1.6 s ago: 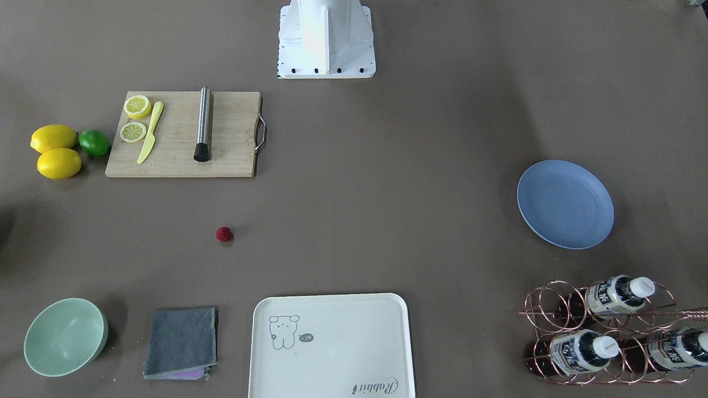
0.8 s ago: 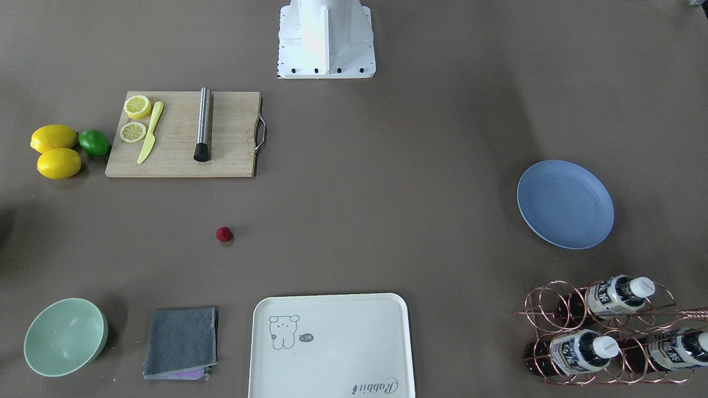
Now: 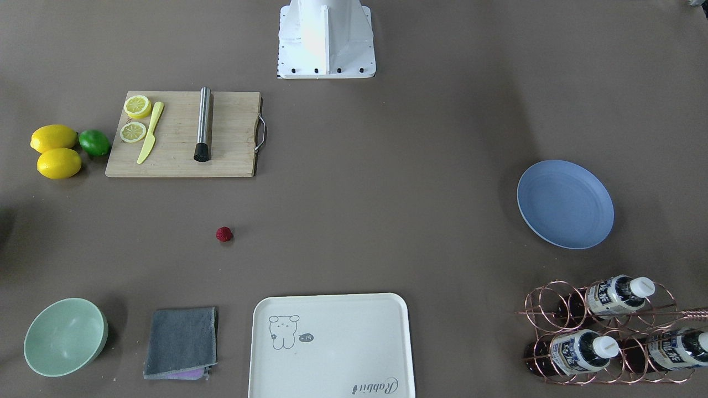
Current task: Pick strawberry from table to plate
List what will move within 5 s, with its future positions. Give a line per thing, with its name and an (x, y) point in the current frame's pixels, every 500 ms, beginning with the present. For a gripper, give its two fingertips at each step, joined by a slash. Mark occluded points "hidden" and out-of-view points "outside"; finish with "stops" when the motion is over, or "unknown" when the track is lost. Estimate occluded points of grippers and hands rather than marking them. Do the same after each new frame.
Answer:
blue plate: (565, 205) (565, 205) (565, 205) (565, 205) (565, 205) (565, 205) (565, 205) (565, 205) (565, 205) (565, 204) (550, 199)
left gripper: outside outside outside outside outside outside (62, 195)/(42, 180) (90, 193)/(70, 179) (105, 192)/(84, 178) stops
right gripper: outside outside outside outside outside outside (638, 193)/(643, 199) (618, 200)/(623, 205) (608, 204)/(612, 209) (605, 205)/(609, 211) (592, 200)/(596, 206)

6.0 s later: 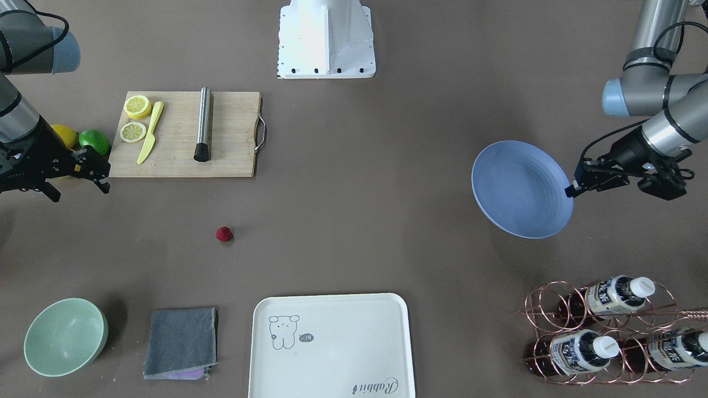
blue plate: (522, 189) (430, 191) (346, 192) (340, 193) (335, 193) stops
left gripper: (107, 191)/(86, 178) (110, 191)/(89, 177) (114, 191)/(93, 177) (130, 190)/(109, 176) (145, 189)/(124, 175) (167, 193)/(146, 180) (198, 205)/(177, 193) (229, 218)/(208, 207) (240, 234)/(219, 223) (238, 240)/(219, 230) (234, 237)/(218, 230)
right gripper: (566, 190)/(570, 196) (475, 188)/(478, 194) (392, 187)/(396, 192) (387, 185)/(391, 191) (382, 183)/(386, 191) (379, 182)/(383, 190) outside outside outside outside outside

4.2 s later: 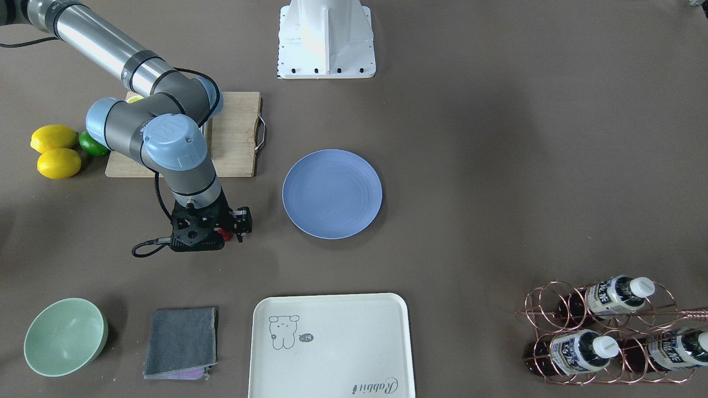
red strawberry: (223, 234) hidden hidden hidden (274, 202) (303, 192) (324, 186) (327, 191) stops
left gripper: (240, 241)/(219, 230) (237, 238)/(219, 230) (233, 236)/(218, 230) (255, 219)/(240, 214) (282, 205)/(268, 199) (311, 195)/(296, 191) (332, 190)/(317, 186) (334, 195)/(320, 191) (334, 199)/(318, 193) stops

